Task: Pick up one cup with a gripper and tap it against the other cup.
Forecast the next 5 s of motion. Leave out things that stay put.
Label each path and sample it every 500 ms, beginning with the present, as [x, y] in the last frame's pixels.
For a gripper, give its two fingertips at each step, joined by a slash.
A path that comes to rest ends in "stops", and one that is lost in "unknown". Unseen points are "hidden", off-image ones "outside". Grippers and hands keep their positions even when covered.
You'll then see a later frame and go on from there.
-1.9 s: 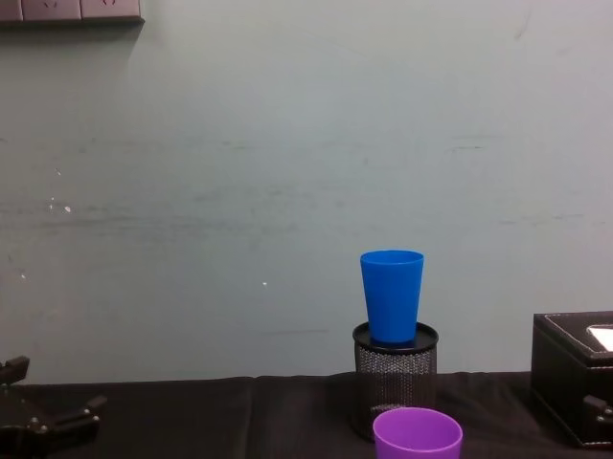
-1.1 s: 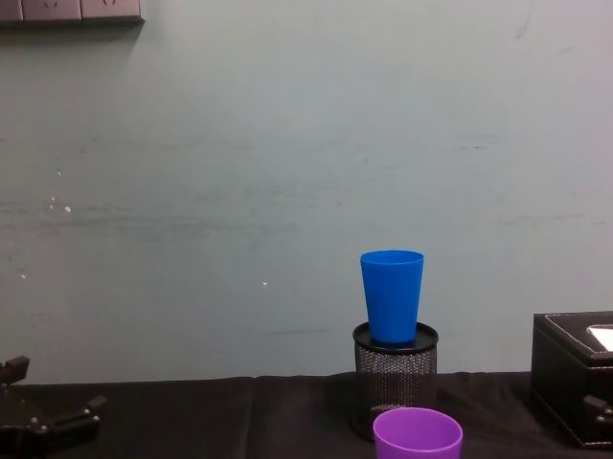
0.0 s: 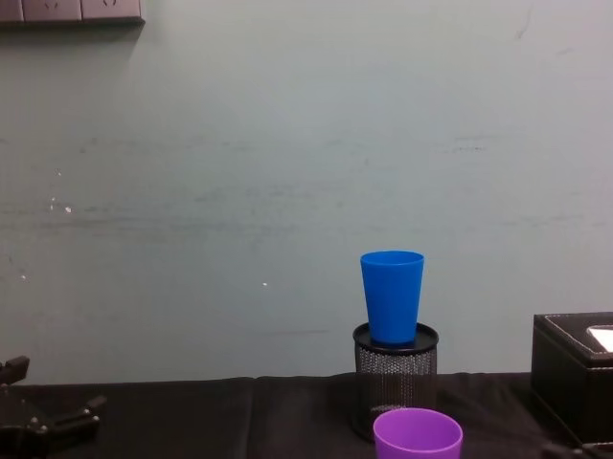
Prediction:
purple plastic cup: [417, 457] [413, 457] [410, 457] [407, 457] [422, 392] [436, 362] [439, 357] stops
right gripper: [475, 457]/[549, 454] [437, 457]/[505, 446] [398, 455]/[461, 438] [360, 452]/[418, 430] [374, 376]/[432, 356] [387, 343]/[447, 326] [390, 338]/[449, 321] stops

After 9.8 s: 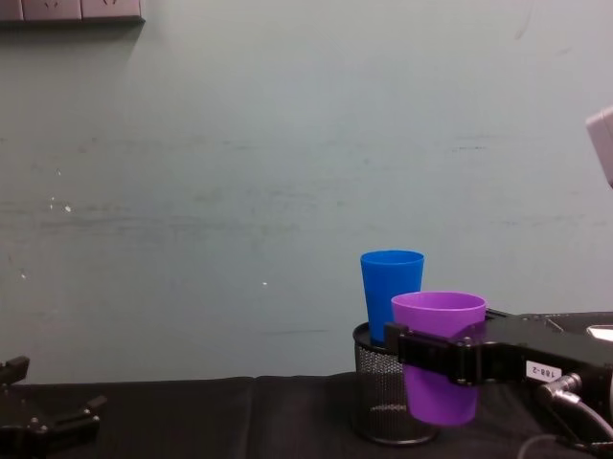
purple plastic cup: [439, 357] [438, 341] [431, 323] [418, 308] [414, 304] stops
right gripper: [390, 338]/[449, 321] [392, 323]/[443, 309] [387, 306]/[429, 294] [378, 290]/[411, 282] [374, 286]/[406, 279] stops

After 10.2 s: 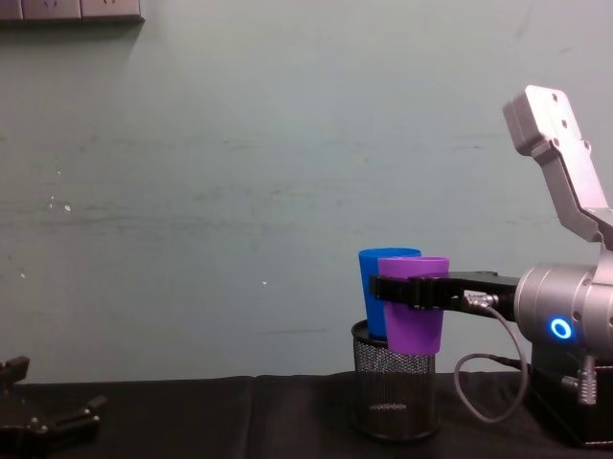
purple plastic cup: [414, 304] [414, 304] [414, 304] [414, 304] [414, 304] [414, 304] [414, 304] [416, 314] [421, 335] [425, 370] [429, 445]
right gripper: [374, 286]/[405, 279] [374, 286]/[405, 279] [374, 286]/[405, 279] [374, 286]/[405, 279] [374, 286]/[405, 279] [374, 286]/[405, 279] [374, 286]/[405, 279] [375, 295]/[411, 287] [377, 316]/[425, 303] [379, 352]/[436, 334] [382, 430]/[443, 409]

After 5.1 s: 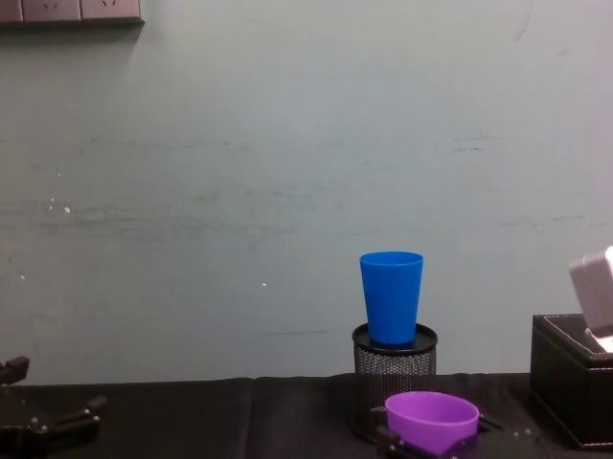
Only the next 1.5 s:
right gripper: [382, 441]/[443, 419] [379, 454]/[458, 426] [409, 330]/[488, 313] [498, 349]/[584, 337]

